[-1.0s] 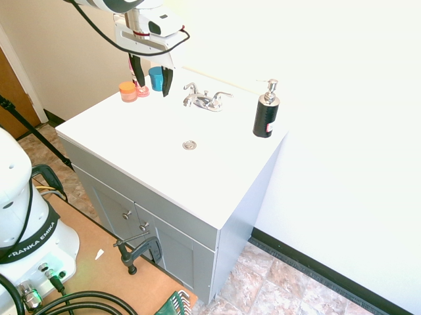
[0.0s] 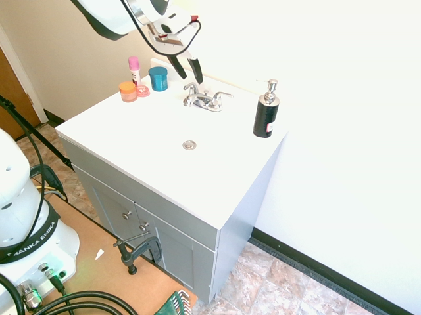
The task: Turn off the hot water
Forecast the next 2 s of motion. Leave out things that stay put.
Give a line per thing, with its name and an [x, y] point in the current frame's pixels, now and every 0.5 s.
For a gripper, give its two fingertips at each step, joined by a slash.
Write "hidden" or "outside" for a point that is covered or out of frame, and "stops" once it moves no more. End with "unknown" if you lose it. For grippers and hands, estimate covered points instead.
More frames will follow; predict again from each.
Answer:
robot gripper: [185, 78]/[201, 83] [190, 88]/[205, 92] [187, 92]/[202, 96] [185, 89]/[199, 93] [186, 85]/[201, 89]

